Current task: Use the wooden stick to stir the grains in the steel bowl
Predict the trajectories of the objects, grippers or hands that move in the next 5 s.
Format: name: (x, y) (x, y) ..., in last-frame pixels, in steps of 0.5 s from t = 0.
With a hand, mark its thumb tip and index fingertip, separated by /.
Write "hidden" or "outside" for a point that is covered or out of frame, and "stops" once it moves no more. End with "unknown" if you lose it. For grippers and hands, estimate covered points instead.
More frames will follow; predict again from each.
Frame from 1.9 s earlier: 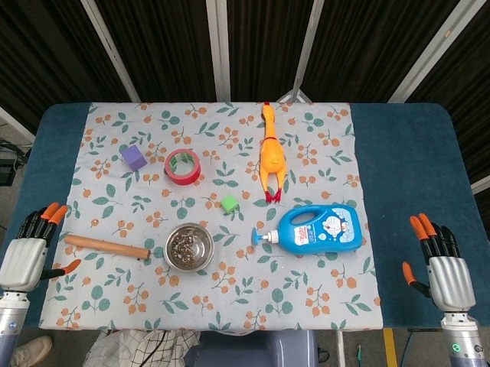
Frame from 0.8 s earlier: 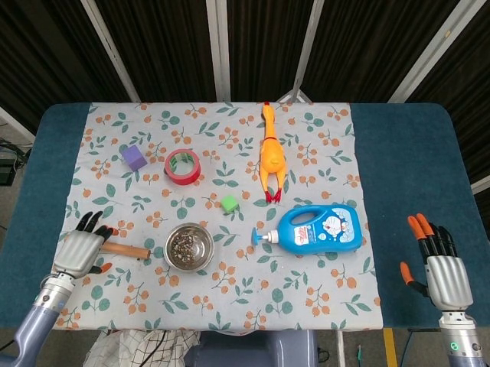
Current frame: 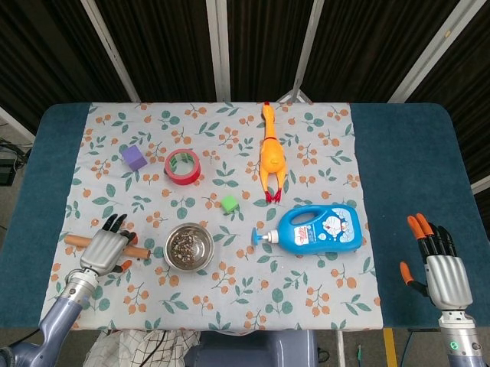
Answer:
wooden stick: (107, 247) (105, 253) (105, 268) (109, 261) (113, 256) (114, 254) (118, 243) (134, 228) (156, 219) (174, 223) (185, 228)
left robot hand: (131, 262)/(136, 239) (131, 265)/(136, 244) (136, 261)/(138, 244) (138, 252)/(139, 234) (139, 244)/(138, 227) (138, 241)/(135, 225) (137, 230)/(132, 214) (149, 217)/(144, 203) (169, 209)/(165, 199) (187, 212)/(184, 204) (198, 219)/(195, 211)

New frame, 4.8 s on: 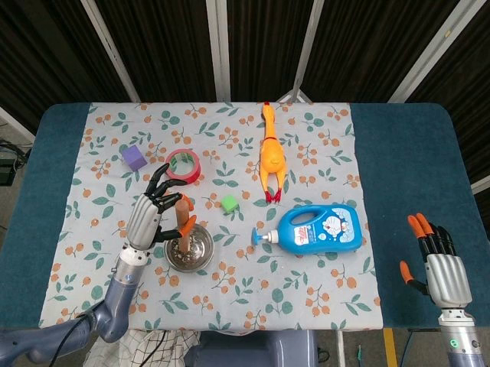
wooden stick: (183, 226) (189, 232) (192, 232) (194, 233) (194, 235) (192, 239) (191, 237) (192, 233) (191, 236) (188, 242) (188, 242)
left robot hand: (195, 216)/(191, 208) (202, 224)/(201, 216) (205, 225)/(204, 217) (207, 227)/(208, 219) (207, 232)/(208, 225) (205, 238)/(207, 231) (204, 237)/(206, 228) (206, 233)/(208, 224) (204, 233)/(207, 225) (201, 239)/(204, 230) (201, 239)/(205, 231)

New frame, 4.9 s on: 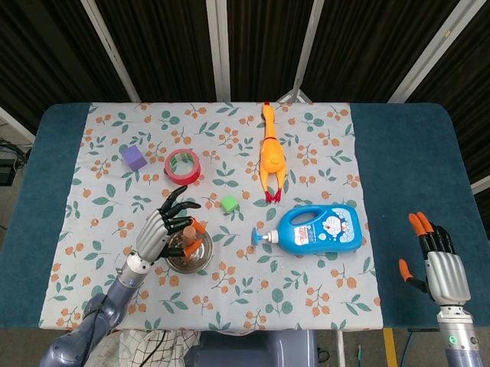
wooden stick: (188, 242) (189, 240) (194, 234) (193, 235) (192, 237) (189, 230) (173, 224) (139, 229) (109, 243) (92, 245) (92, 234)
left robot hand: (201, 240)/(204, 232) (202, 236)/(205, 228) (207, 233)/(210, 225) (206, 234)/(210, 226) (205, 237)/(209, 228) (202, 230)/(206, 220) (185, 224)/(190, 211) (148, 230)/(157, 214) (127, 243)/(135, 227) (119, 246)/(127, 231) (118, 241)/(131, 227)
right robot hand: (401, 260)/(410, 214) (401, 259)/(410, 214) (401, 259)/(411, 213) (402, 259)/(411, 213) (401, 259)/(411, 213) (402, 259)/(411, 213) (404, 259)/(414, 213) (407, 260)/(419, 214) stops

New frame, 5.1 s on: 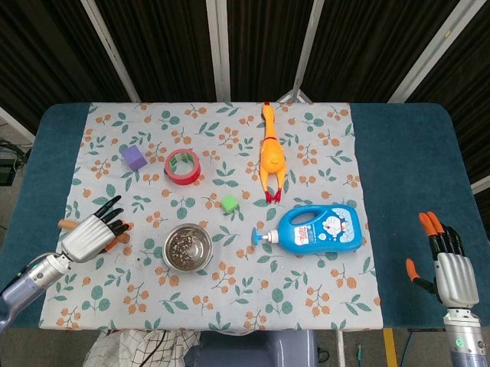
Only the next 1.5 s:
wooden stick: (94, 231) (116, 209) (118, 208) (127, 214)
left robot hand: (118, 240)/(132, 226) (119, 236)/(135, 219) (122, 232)/(138, 205) (133, 237)/(145, 206)

